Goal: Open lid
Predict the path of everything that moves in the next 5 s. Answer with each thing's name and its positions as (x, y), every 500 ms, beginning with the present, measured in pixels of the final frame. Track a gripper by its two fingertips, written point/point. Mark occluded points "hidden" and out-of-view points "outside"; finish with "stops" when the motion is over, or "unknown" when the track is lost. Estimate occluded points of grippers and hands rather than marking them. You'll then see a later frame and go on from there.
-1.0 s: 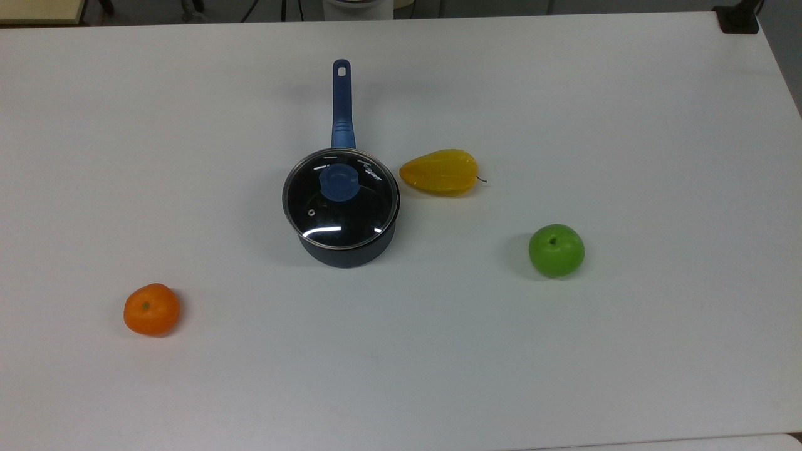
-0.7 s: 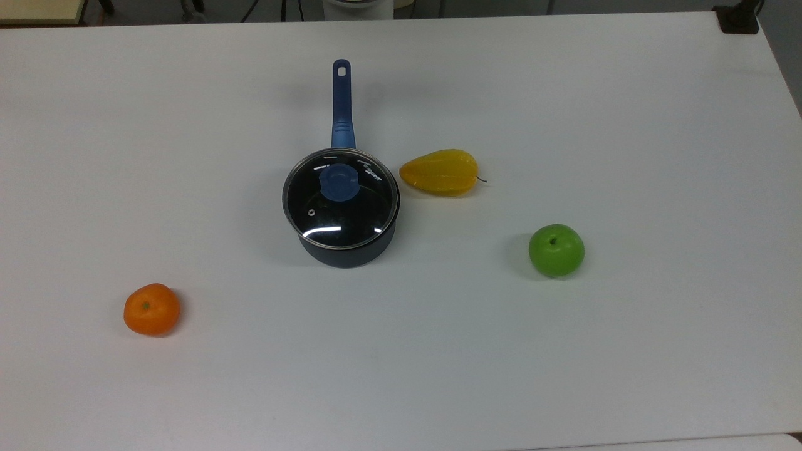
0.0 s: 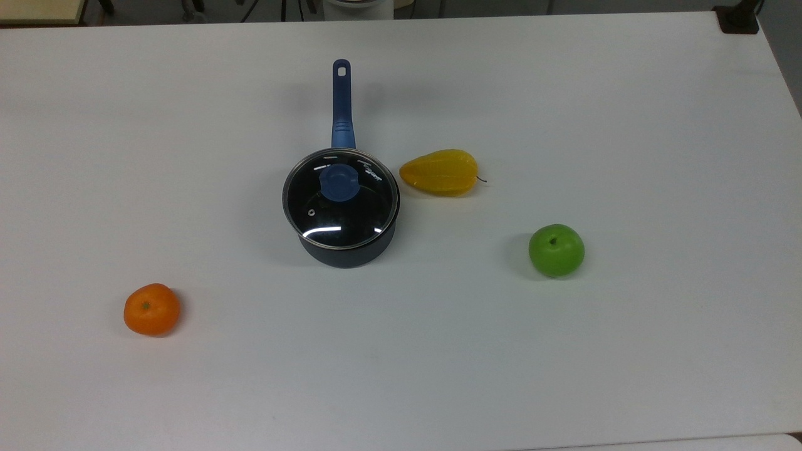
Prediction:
glass lid with blue knob: (341, 198) (341, 198) (341, 198) (341, 198) (339, 198) (336, 199) (327, 197) (236, 172) (132, 144) (145, 173) (153, 184)
gripper: (246, 0)/(313, 8) (262, 66)/(330, 62) (276, 164)/(341, 157) (296, 172)/(357, 163) (308, 184)/(360, 176) (316, 185)/(354, 179) (315, 184)/(353, 178) (212, 151)/(254, 151) (105, 123)/(144, 129) (123, 154)/(157, 159) (133, 168)/(166, 173)

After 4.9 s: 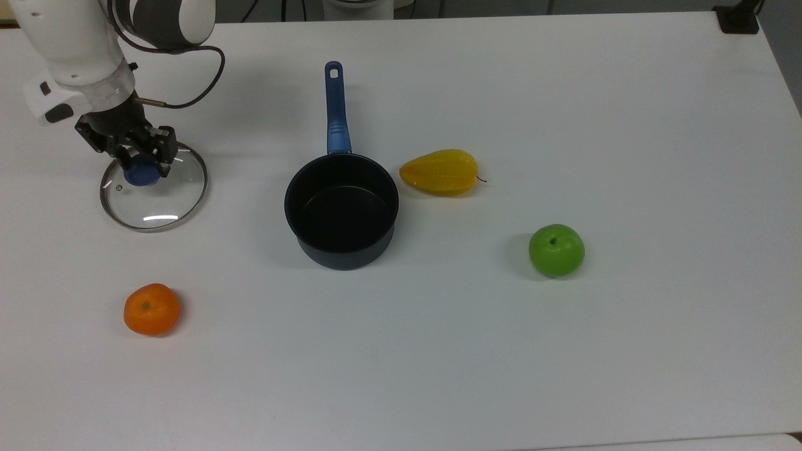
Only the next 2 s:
gripper: (132, 167)/(165, 173) (134, 168)/(169, 174) (122, 164)/(174, 172) (134, 125)/(190, 137) (203, 47)/(265, 60)

